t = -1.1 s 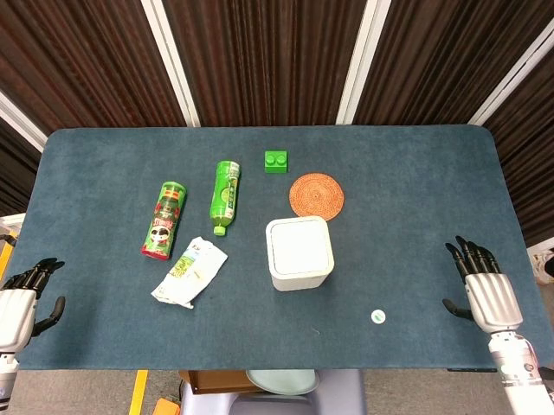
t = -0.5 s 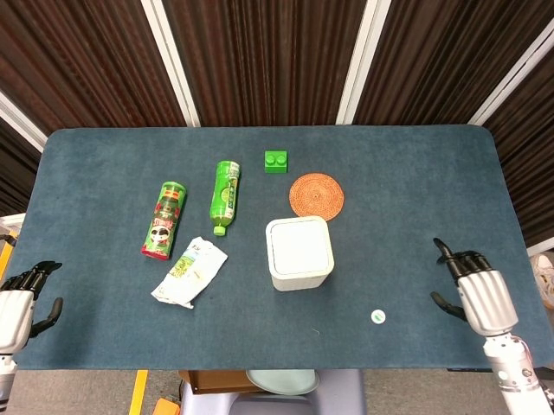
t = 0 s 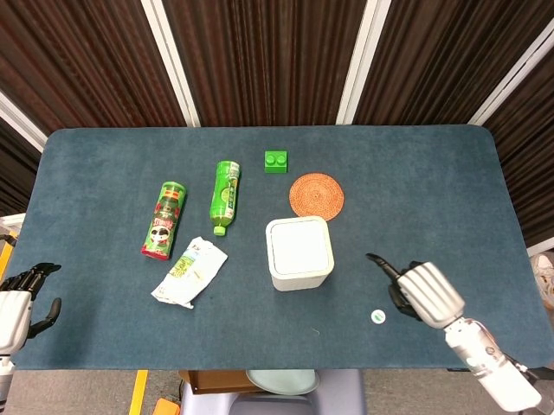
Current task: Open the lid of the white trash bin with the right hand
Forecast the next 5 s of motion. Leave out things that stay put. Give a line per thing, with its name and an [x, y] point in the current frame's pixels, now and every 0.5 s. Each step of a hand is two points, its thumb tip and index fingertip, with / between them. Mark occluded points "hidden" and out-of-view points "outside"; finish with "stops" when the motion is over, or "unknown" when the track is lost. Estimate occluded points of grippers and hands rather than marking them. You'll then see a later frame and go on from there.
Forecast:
white trash bin lid: [299, 247] [299, 247] [299, 247] [299, 246] [298, 234] [297, 219] stops
right robot hand: [390, 288]/[367, 255] [362, 283]/[337, 258] [349, 279]/[326, 256] [346, 275]/[324, 252] [381, 269]/[365, 238] [425, 280]/[417, 241] [420, 314]/[409, 283] [402, 326]/[390, 302] [390, 329]/[378, 308] [386, 328]/[376, 309] [384, 319]/[378, 302]

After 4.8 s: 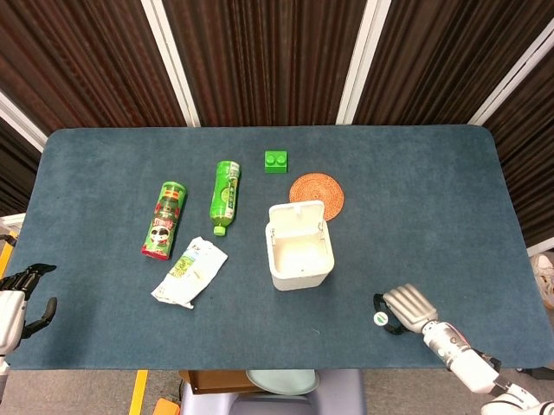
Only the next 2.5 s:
white and green bottle cap: [381, 319] [379, 300] [362, 278] [325, 260] hidden [290, 252]
right robot hand: [385, 326]/[378, 310] [383, 308]/[378, 290] [366, 286]/[361, 268] [329, 268]/[323, 250] [324, 269]/[309, 233] [386, 269]/[377, 222]

